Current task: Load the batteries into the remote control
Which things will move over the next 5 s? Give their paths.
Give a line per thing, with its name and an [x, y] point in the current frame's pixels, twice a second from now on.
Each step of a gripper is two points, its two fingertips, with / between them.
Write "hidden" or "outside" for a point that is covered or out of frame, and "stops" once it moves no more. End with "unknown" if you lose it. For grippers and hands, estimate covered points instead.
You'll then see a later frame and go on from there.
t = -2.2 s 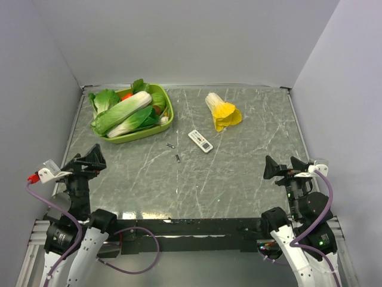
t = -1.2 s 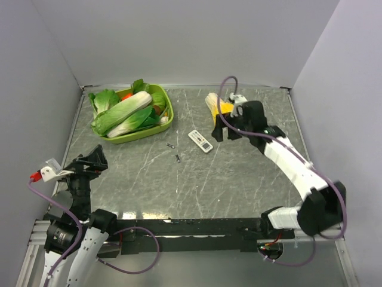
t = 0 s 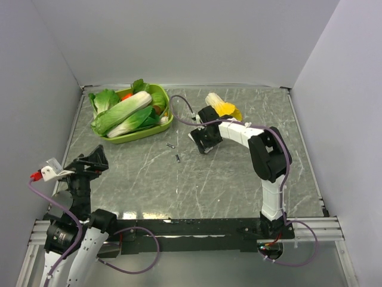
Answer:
white remote control: [201, 141] [203, 143] [192, 151] [191, 156] [191, 158] [191, 157] [190, 156] [189, 158] [190, 161] [192, 164] [195, 154]
robot's left gripper: [82, 155]/[99, 145] [97, 148]/[117, 143] [141, 144]/[155, 145] [169, 151]/[180, 148] [177, 154]/[186, 151] [179, 155]/[187, 151] [186, 156]/[188, 155] [184, 155]/[186, 155] [190, 160]/[191, 163] [191, 159]/[193, 165] [172, 147]/[183, 153]
robot's right gripper: [201, 152]/[212, 146] [205, 154]/[214, 149] [198, 165]/[205, 156] [194, 173]/[201, 163] [193, 172]/[200, 162] [194, 170]/[201, 161] [192, 171]/[200, 162] [193, 172]/[204, 157] [193, 182]/[195, 168] [194, 177]/[194, 173] [195, 164]/[198, 161]

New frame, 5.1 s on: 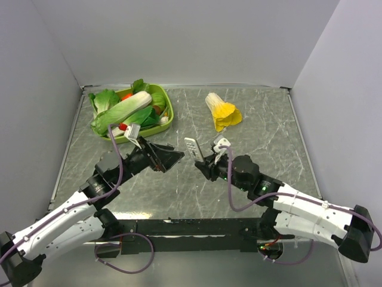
white remote control: [196, 153] [191, 153] [187, 153] [184, 154] [180, 158] [183, 170] [184, 171] [184, 171] [184, 164] [183, 157] [180, 159]
beige battery cover: hidden hidden hidden hidden [179, 153] [182, 164] [182, 165] [183, 165] [182, 159] [181, 152] [178, 154]
robot's left gripper: [172, 148]/[183, 152] [178, 151]/[191, 150] [180, 150]/[191, 149] [179, 147]/[187, 148] [182, 153]/[185, 161] [185, 161]/[185, 172] [186, 163]/[185, 174] [186, 163]/[185, 174] [183, 157]/[188, 171] [181, 159]/[188, 164] [185, 162]/[187, 163]
robot's right gripper: [195, 163]/[199, 160] [192, 164]/[196, 161] [188, 164]/[193, 161] [181, 173]/[195, 159] [188, 182]/[194, 162] [186, 191]/[188, 170] [183, 191]/[185, 172] [182, 188]/[182, 177] [181, 178]/[185, 167] [179, 172]/[187, 163] [179, 175]/[189, 164]

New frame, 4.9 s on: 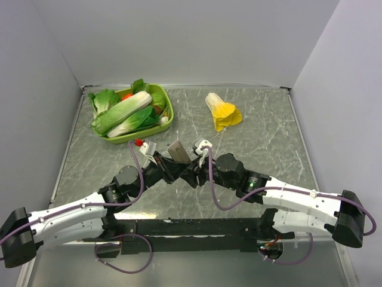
white remote control: [182, 157] [177, 162] [179, 162] [180, 163] [180, 163] [180, 163] [180, 163] [177, 164] [177, 164] [178, 165] [180, 165]
beige battery cover: [180, 152] [176, 157] hidden hidden hidden hidden hidden [175, 158] [176, 159] [179, 159] [181, 160]
robot's left gripper: [187, 161]/[188, 162] [179, 164]/[182, 166] [183, 166]/[186, 168] [183, 165]/[186, 168] [179, 166]/[188, 173] [181, 165]/[188, 171] [182, 167]/[187, 170] [181, 171]/[183, 173] [181, 176]/[184, 178] [183, 176]/[186, 178] [185, 178]/[187, 179]
robot's right gripper: [179, 174]/[187, 165] [184, 162]/[200, 147] [171, 156]/[188, 145] [171, 157]/[181, 150] [171, 156]/[182, 149] [171, 156]/[182, 149] [171, 155]/[182, 149] [177, 160]/[192, 148] [186, 181]/[193, 156] [180, 182]/[182, 157] [179, 177]/[180, 157]

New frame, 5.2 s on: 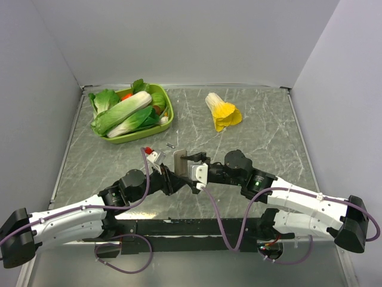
robot's left gripper: [185, 178]/[187, 179] [185, 178]/[188, 180] [185, 178]/[188, 180] [185, 177]/[188, 179] [183, 179]/[186, 181] [182, 179]/[184, 181] [180, 179]/[183, 181] [178, 181]/[180, 183] [178, 169]/[180, 170] [181, 172]/[183, 174] [183, 176]/[185, 178]
robot's right gripper: [179, 176]/[180, 158] [180, 174]/[181, 156] [180, 173]/[181, 155] [180, 172]/[181, 154] [178, 171]/[179, 155] [177, 171]/[177, 157] [176, 167]/[176, 160] [177, 165]/[177, 163] [182, 183]/[182, 183] [185, 178]/[186, 166] [183, 174]/[184, 159]

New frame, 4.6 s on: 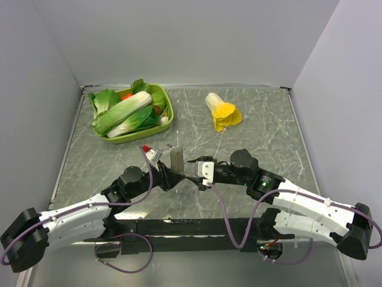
white remote control: [177, 163] [179, 165] [181, 166] [181, 167] [181, 168] [182, 169] [183, 170] [184, 169] [182, 169] [165, 166] [148, 163]
beige battery cover: [177, 157] [180, 160] [181, 161] [182, 162] [183, 163] [184, 164] [186, 165] [192, 167] hidden hidden [212, 155]
robot's left gripper: [181, 174]/[184, 175] [183, 177]/[186, 179] [184, 178]/[186, 180] [184, 179]/[186, 181] [181, 179]/[184, 181] [185, 181]/[187, 183] [185, 181]/[187, 183] [185, 181]/[188, 183] [182, 181]/[185, 182] [166, 161]/[169, 162] [154, 170]/[156, 171]
robot's right gripper: [186, 176]/[187, 162] [183, 174]/[184, 159] [181, 169]/[182, 156] [180, 166]/[181, 159] [182, 164]/[182, 163] [184, 163]/[184, 161] [186, 160]/[186, 160] [194, 162]/[194, 162] [210, 163]/[210, 163] [208, 162]/[223, 157] [186, 160]/[201, 153]

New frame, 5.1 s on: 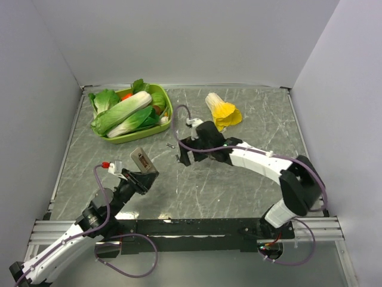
white remote control: [145, 162] [147, 163] [149, 164] [152, 164] [159, 164] [168, 166] [176, 168] [178, 167] [177, 166] [176, 165] [174, 164]
small dark battery: [178, 158] hidden hidden hidden hidden [187, 157] [184, 165] [181, 165] [179, 164] [176, 162] [172, 159]
robot's left gripper: [154, 171]/[157, 171] [157, 173]/[159, 174] [158, 174]/[160, 175] [160, 174]/[162, 175] [168, 174]/[170, 175] [176, 177]/[178, 178] [185, 179]/[187, 180] [187, 179]/[189, 180] [187, 177]/[188, 178] [188, 178]/[189, 179] [185, 174]/[186, 175]
robot's right gripper: [181, 160]/[197, 152] [177, 162]/[183, 159] [177, 162]/[181, 160] [181, 161]/[181, 161] [193, 150]/[193, 150] [191, 160]/[191, 160] [187, 167]/[187, 167] [185, 173]/[185, 173] [180, 173]/[180, 173] [179, 171]/[179, 171] [174, 166]/[174, 166]

